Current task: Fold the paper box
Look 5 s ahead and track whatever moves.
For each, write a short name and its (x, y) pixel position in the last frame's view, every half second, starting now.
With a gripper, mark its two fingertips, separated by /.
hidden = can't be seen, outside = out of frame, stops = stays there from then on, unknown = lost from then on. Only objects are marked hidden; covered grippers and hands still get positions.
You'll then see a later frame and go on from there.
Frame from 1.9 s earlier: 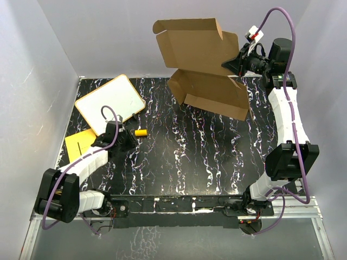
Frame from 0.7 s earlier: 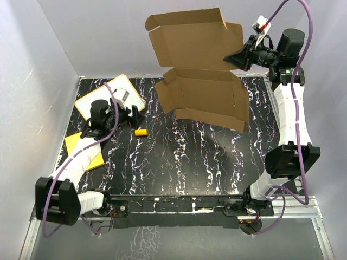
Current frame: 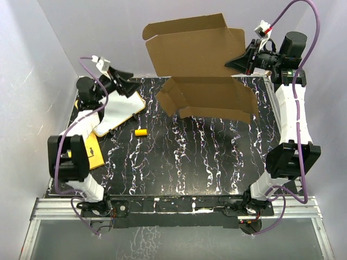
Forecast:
brown cardboard box: (200, 68) (196, 69) (193, 68) (185, 73) (177, 78) (176, 81) (177, 90) (177, 102) (177, 112) (179, 114) (180, 115)
robot's left gripper: (134, 75)/(143, 83) (142, 54)/(144, 61) (157, 59)/(157, 60) (153, 67)/(153, 67) (147, 70)/(148, 70) (145, 75)/(145, 75) (142, 82)/(143, 83) (145, 92)/(145, 92) (146, 98)/(146, 99) (147, 101)/(148, 101) (148, 101)/(148, 101)
robot's right gripper: (225, 63)/(226, 62) (225, 59)/(225, 58) (220, 61)/(221, 60) (217, 73)/(223, 63) (215, 100)/(223, 89) (222, 93)/(223, 93) (228, 100)/(228, 99) (229, 104)/(235, 97) (228, 94)/(231, 91) (218, 91)/(221, 87) (213, 102)/(215, 95)

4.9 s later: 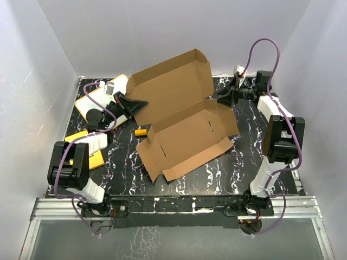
brown cardboard box: (180, 115) (180, 117) (180, 118) (179, 119) (179, 118) (177, 117) (176, 117) (171, 113) (165, 110) stops
robot's left gripper: (148, 101)/(148, 101) (148, 101)/(148, 101) (149, 101)/(149, 101) (149, 100)/(149, 101) (149, 100)/(149, 101) (148, 100)/(148, 100) (146, 98)/(146, 99) (139, 99)/(139, 99) (136, 101)/(136, 101) stops
robot's right gripper: (214, 100)/(216, 93) (207, 108)/(209, 98) (205, 109)/(206, 99) (203, 111)/(204, 101) (202, 114)/(202, 105) (199, 112)/(199, 111) (203, 117)/(202, 109) (231, 111)/(238, 102) (225, 124)/(226, 124) (218, 129)/(218, 128) (207, 130)/(208, 129)

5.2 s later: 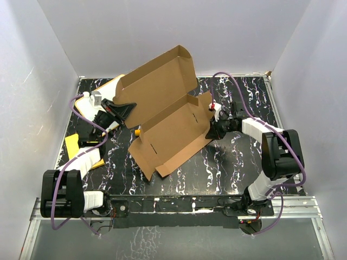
brown cardboard box: (165, 112) (165, 112) (164, 112) (164, 112) (164, 112) (164, 113) (166, 114) (169, 113) (170, 112) (171, 94) (179, 91)
robot's left gripper: (135, 102)/(136, 102) (135, 102)/(136, 102) (135, 102)/(136, 102) (135, 102)/(136, 102) (135, 102)/(136, 102) (135, 103)/(136, 103) (136, 103)/(137, 104) (138, 101)/(138, 101) (139, 100)/(139, 100) (138, 87)/(139, 88) (154, 84)/(155, 85)
robot's right gripper: (206, 137)/(206, 136) (220, 124)/(220, 123) (214, 131)/(214, 131) (208, 133)/(209, 133) (204, 140)/(205, 140) (207, 135)/(209, 133) (212, 119)/(219, 111) (217, 113)/(227, 102) (217, 108)/(222, 102) (222, 96)/(223, 95) (222, 92)/(223, 91)

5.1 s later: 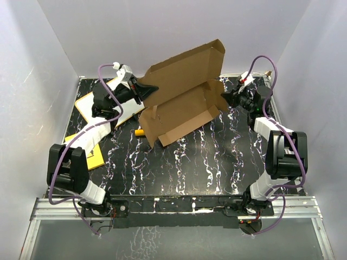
brown cardboard box: (182, 93) (183, 99) (183, 101) stops
robot's left gripper: (158, 86)/(158, 87) (163, 94)/(164, 94) (164, 97)/(164, 98) (164, 101)/(164, 101) (164, 101)/(164, 102) (164, 101)/(164, 102) (164, 102)/(164, 102) (164, 102)/(164, 103) (164, 102)/(164, 103) (164, 102)/(164, 103) (163, 100)/(163, 100)
robot's right gripper: (222, 93)/(223, 92) (221, 105)/(222, 104) (220, 111)/(220, 111) (220, 118)/(224, 114) (231, 116)/(238, 105) (245, 89)/(252, 82) (223, 107)/(228, 97) (220, 118)/(222, 105) (210, 120)/(214, 109) (208, 109)/(210, 106) (210, 105)/(211, 104)

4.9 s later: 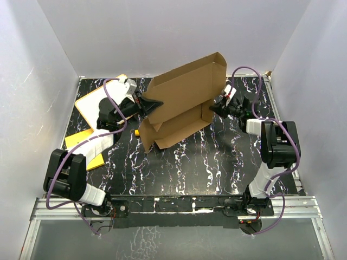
brown cardboard box: (182, 101) (186, 111) (191, 129) (196, 141) (200, 145) (200, 145) (201, 145) (202, 136) (201, 134) stops
robot's left gripper: (163, 101)/(163, 102) (161, 101)/(163, 101) (160, 116)/(163, 114) (145, 125)/(154, 120) (137, 131)/(149, 125) (141, 134)/(152, 127) (143, 135)/(153, 129) (145, 136)/(155, 130) (148, 138)/(158, 132) stops
robot's right gripper: (210, 107)/(210, 105) (221, 109)/(221, 108) (228, 125)/(229, 124) (230, 130)/(231, 130) (233, 134)/(234, 133) (232, 136)/(234, 135) (232, 141)/(235, 139) (235, 136)/(236, 136) (231, 134)/(233, 133) stops

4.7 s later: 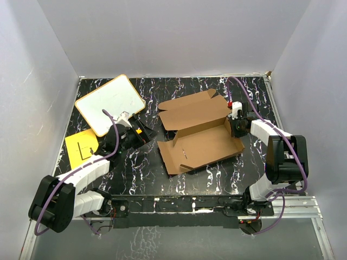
robot's left gripper: (148, 139)/(158, 132) (149, 137)/(160, 132) (150, 138)/(161, 132) (151, 137)/(161, 132) (143, 132)/(157, 128) (147, 141)/(159, 137) (149, 147)/(156, 144) (158, 137)/(158, 137) (167, 140)/(168, 140) (171, 138)/(172, 138) (175, 137)/(176, 137)
robot's right gripper: (233, 135)/(234, 135) (234, 136)/(235, 136) (232, 136)/(236, 135) (225, 136)/(231, 133) (218, 133)/(228, 127) (207, 142)/(208, 125) (207, 158)/(203, 140) (207, 159)/(203, 143) (205, 170)/(199, 155) (199, 167)/(196, 160) (192, 168)/(191, 166)

